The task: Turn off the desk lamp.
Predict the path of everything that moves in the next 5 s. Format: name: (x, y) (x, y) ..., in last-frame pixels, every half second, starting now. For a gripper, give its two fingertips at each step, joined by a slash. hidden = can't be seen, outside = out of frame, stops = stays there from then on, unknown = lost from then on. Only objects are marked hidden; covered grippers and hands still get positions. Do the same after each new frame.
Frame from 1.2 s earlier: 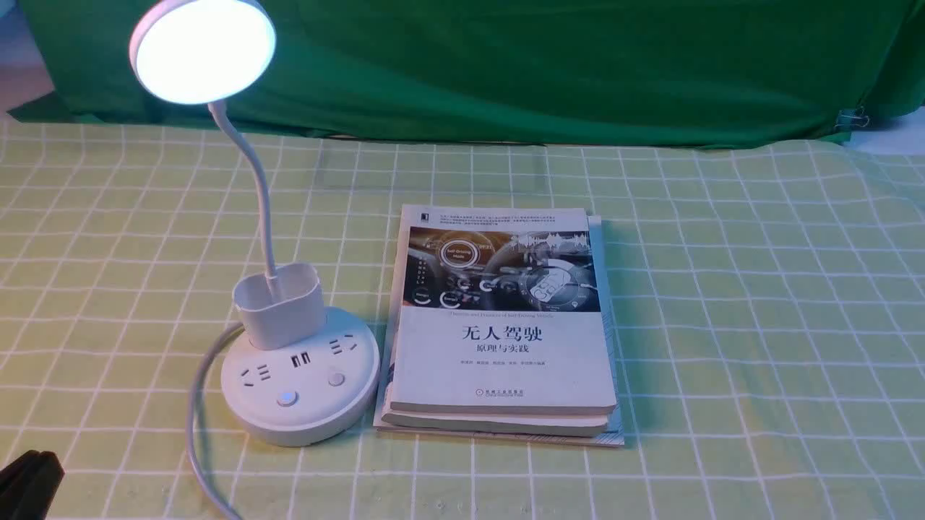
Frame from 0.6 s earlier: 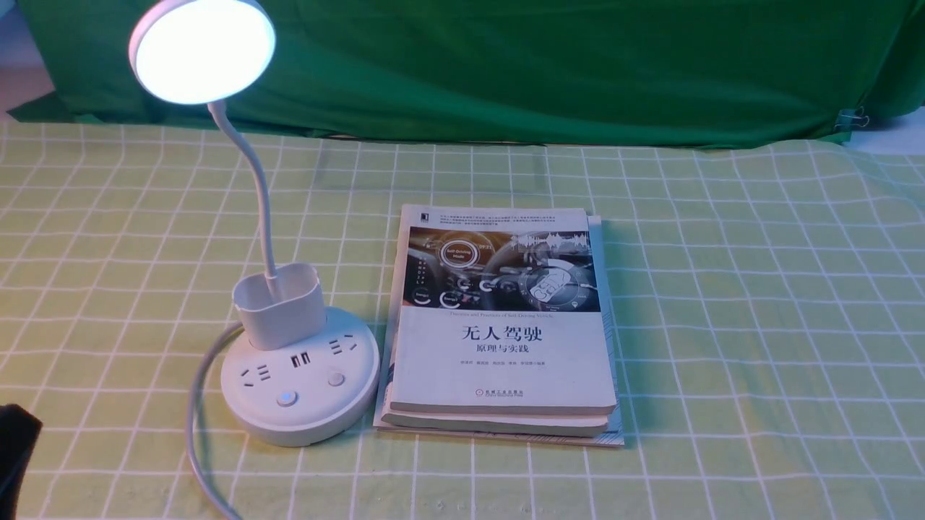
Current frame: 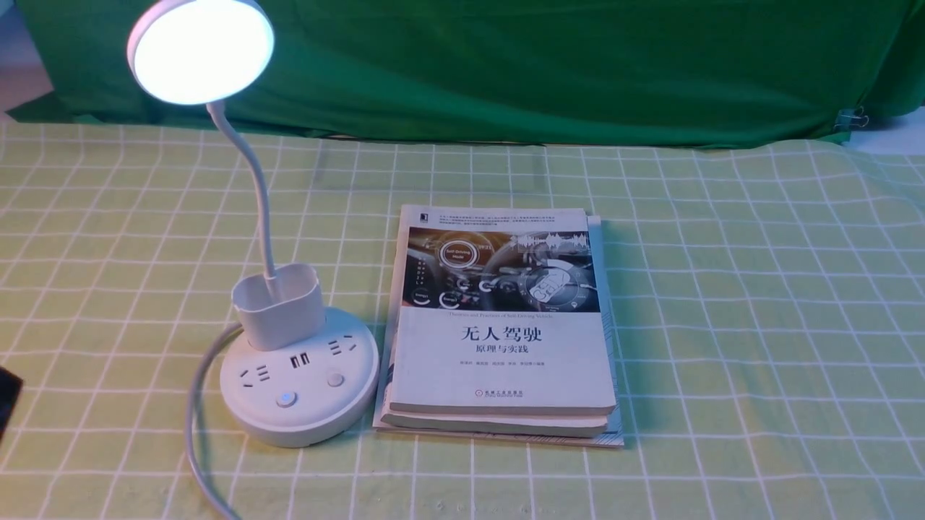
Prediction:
robot's left gripper: (6, 386)/(6, 386) (166, 444)/(166, 444) (325, 406)/(325, 406) (340, 387)/(341, 387) (342, 390)/(342, 390) (340, 366)/(340, 366) (341, 385)/(341, 385) (335, 375)/(335, 376) (254, 395)/(254, 395) (192, 435)/(192, 436) (162, 412)/(162, 413)

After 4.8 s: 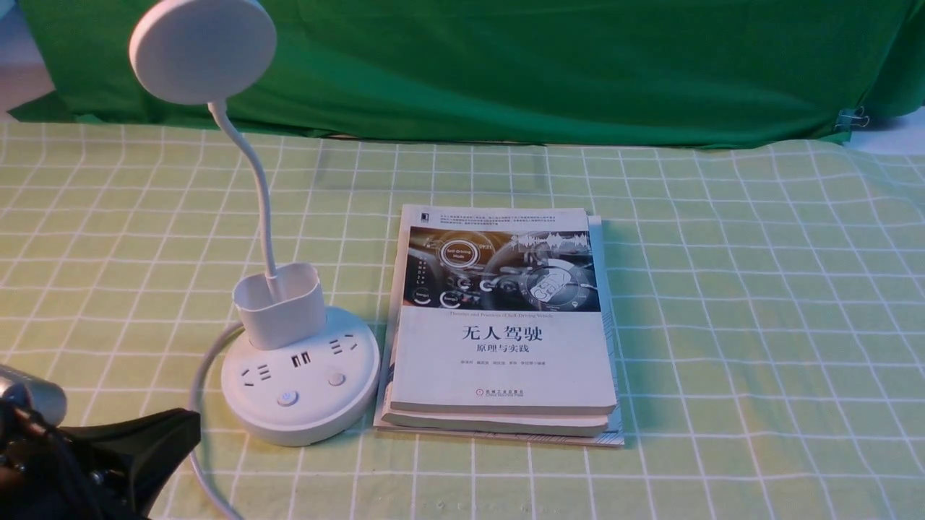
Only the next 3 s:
robot's left gripper: (190, 441)/(190, 441) (40, 421)/(40, 421) (11, 471)/(11, 471) stops

